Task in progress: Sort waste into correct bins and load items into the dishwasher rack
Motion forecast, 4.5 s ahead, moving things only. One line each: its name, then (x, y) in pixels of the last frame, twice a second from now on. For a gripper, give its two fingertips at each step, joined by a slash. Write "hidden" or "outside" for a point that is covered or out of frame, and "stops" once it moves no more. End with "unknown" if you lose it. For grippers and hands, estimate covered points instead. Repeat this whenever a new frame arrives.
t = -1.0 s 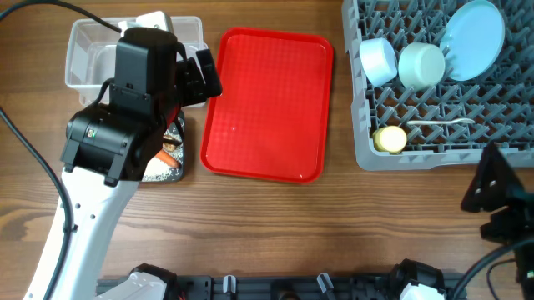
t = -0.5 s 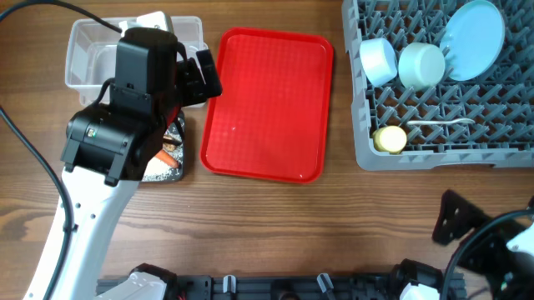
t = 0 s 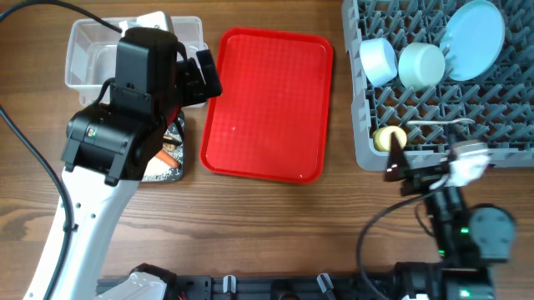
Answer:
robot's left gripper: (158, 71)/(209, 61) (158, 71)/(209, 61) (158, 71)/(209, 61) (158, 71)/(209, 61) (99, 83)/(151, 61) (97, 158)/(137, 137) (108, 156)/(147, 142) (122, 166)/(160, 154) stops
robot's right gripper: (389, 134)/(441, 125) (364, 160)/(408, 149) stops

